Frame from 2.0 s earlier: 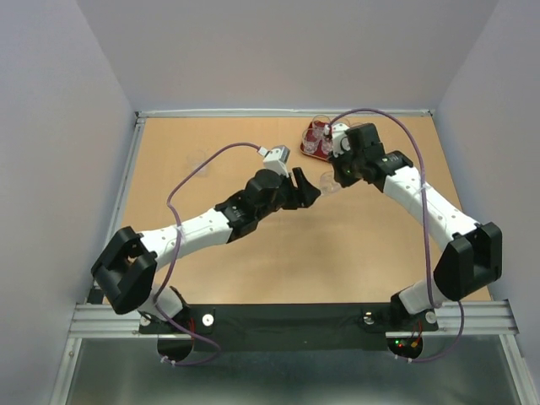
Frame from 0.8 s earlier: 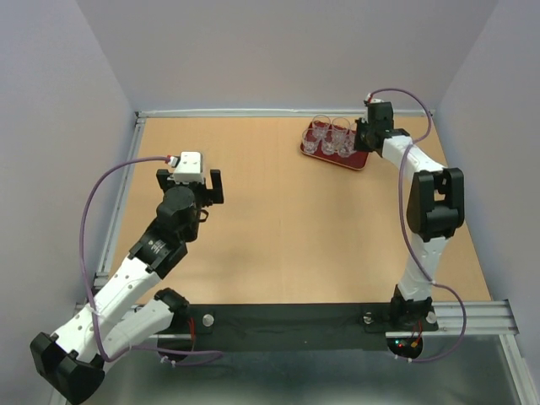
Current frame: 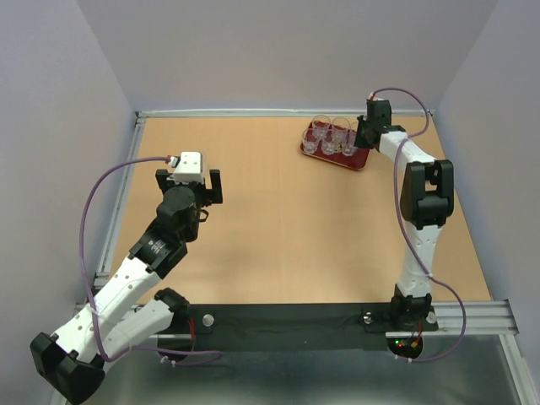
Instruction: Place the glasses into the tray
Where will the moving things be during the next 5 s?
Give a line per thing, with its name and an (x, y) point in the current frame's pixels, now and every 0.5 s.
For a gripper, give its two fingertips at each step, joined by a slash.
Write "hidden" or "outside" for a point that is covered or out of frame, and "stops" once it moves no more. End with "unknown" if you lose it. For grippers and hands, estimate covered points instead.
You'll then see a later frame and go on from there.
small clear glass: (199, 163) (199, 163) (199, 163) (199, 163) (199, 163) (199, 163) (210, 162) (274, 168) (310, 181) hidden hidden
robot's left gripper: (180, 175)/(213, 175) (180, 175)/(213, 175) (179, 173)/(211, 172) (184, 178)/(206, 166) (189, 164)/(202, 151) (185, 167)/(190, 162) (189, 162)/(189, 162) (260, 161)/(260, 161) (306, 177)/(306, 177) (317, 183)/(317, 183) (325, 183)/(325, 183)
robot's right gripper: (359, 143)/(362, 143) (355, 141)/(364, 142) (361, 133)/(371, 132) (348, 171)/(358, 167) (353, 173)/(362, 169) (355, 172)/(364, 167) (358, 171)/(367, 167) (350, 176)/(358, 171) (339, 182)/(351, 176) (331, 188)/(344, 182) (335, 185)/(343, 183)

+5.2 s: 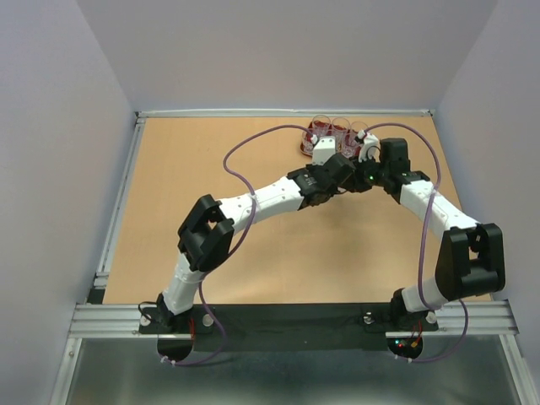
small clear glass: hidden hidden (342, 185) (353, 177) (365, 166) (362, 153) (360, 156) stops
robot's left gripper: (327, 185)/(327, 185) (329, 187)/(331, 187) (330, 183)/(342, 184) (291, 172)/(317, 177) (200, 163)/(233, 165) (183, 176)/(217, 178) (184, 176)/(217, 178) (183, 176)/(217, 177) (183, 175)/(217, 177) (180, 175)/(214, 176) (167, 175)/(200, 171)
robot's right gripper: (339, 184)/(343, 183) (341, 185)/(344, 184) (345, 184)/(345, 184) (368, 177)/(368, 177) (374, 166)/(374, 166) (372, 150)/(372, 150) (369, 155)/(369, 155) (367, 152)/(373, 153) (367, 142)/(381, 142) (373, 143)/(399, 141) (392, 154)/(423, 155)

